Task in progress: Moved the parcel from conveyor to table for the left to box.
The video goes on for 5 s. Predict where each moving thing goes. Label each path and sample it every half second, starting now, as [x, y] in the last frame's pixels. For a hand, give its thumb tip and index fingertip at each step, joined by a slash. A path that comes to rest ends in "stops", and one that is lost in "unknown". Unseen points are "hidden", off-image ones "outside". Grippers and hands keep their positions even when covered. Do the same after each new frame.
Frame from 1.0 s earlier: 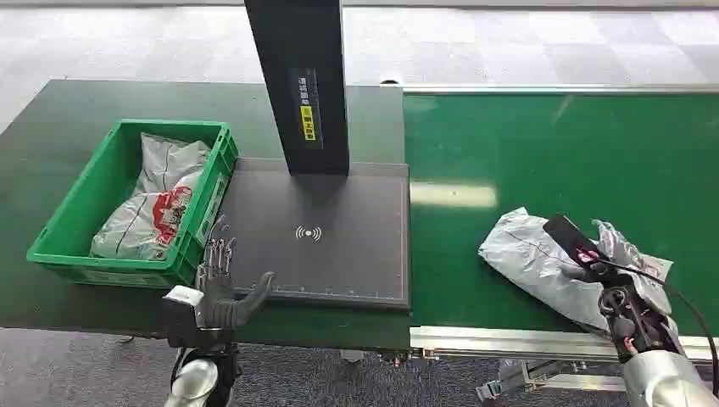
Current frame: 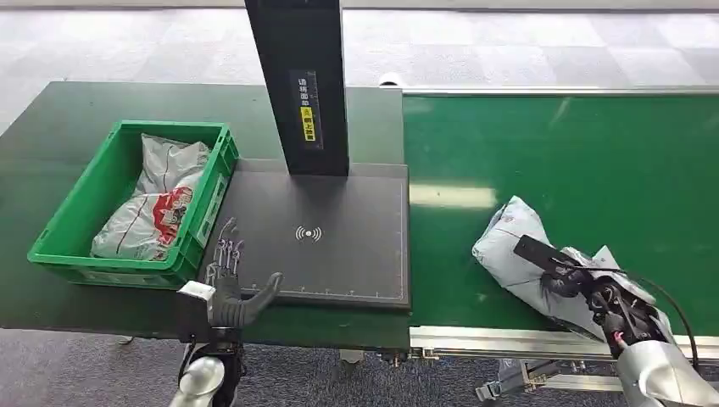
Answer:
white plastic mailer parcel: [557, 272] [498, 211] [502, 180] [427, 189] [362, 215] [352, 220] stops
left robot hand: [279, 274]/[242, 242] [264, 282]/[227, 247] [270, 277]/[234, 238] [271, 262]/[235, 226] [281, 255]/[245, 218] [302, 256]/[266, 215] [321, 257]/[290, 212] [328, 256]/[296, 210] [324, 251]/[289, 208] [307, 251]/[271, 207] [317, 246]/[305, 197]
right robot hand: [546, 282]/[565, 252] [518, 238]/[522, 202] [512, 223]/[534, 193] [445, 219]/[440, 192] [381, 225]/[366, 205] [362, 235]/[344, 217] [361, 243]/[327, 199] [366, 217]/[356, 158] [401, 188]/[429, 131] [459, 229]/[492, 210] [460, 290]/[496, 266]

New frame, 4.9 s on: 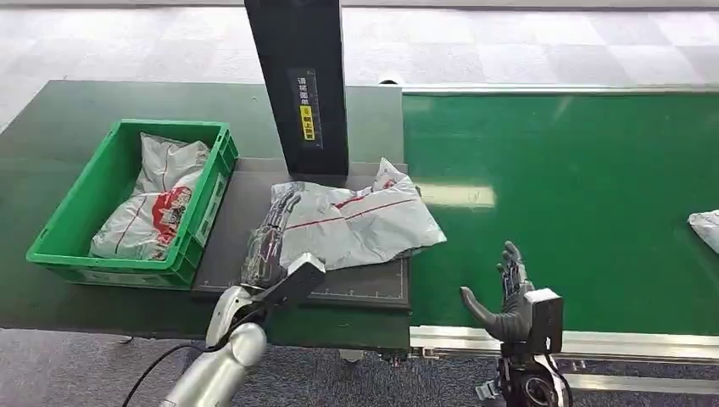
white plastic mailer parcel: [355, 223] [357, 221] [364, 219] [362, 226] [335, 236] [192, 182] [114, 186] [108, 186] [117, 177] [138, 166] [161, 155]
white parcel with red print: [708, 230] [704, 233] [701, 235] [698, 236] [694, 238] [691, 239] [687, 241] [683, 244] [679, 246] [676, 248] [673, 250]
left robot hand: [313, 247]/[299, 196] [333, 241]/[328, 205] [337, 241]/[334, 220] [320, 246]/[316, 232] [293, 234]/[286, 215] [172, 210]/[164, 156] [122, 190]/[89, 142] [132, 178]/[101, 138] [142, 163]/[98, 104] [153, 168]/[92, 114] [166, 179]/[87, 136]
right robot hand: [463, 289]/[499, 265] [449, 295]/[486, 270] [445, 287]/[480, 262] [458, 286]/[495, 262] [493, 275]/[529, 251] [507, 280]/[547, 256] [514, 286]/[556, 261] [521, 288]/[561, 262] [521, 293]/[557, 268] [512, 298]/[550, 274] [502, 302]/[542, 280]

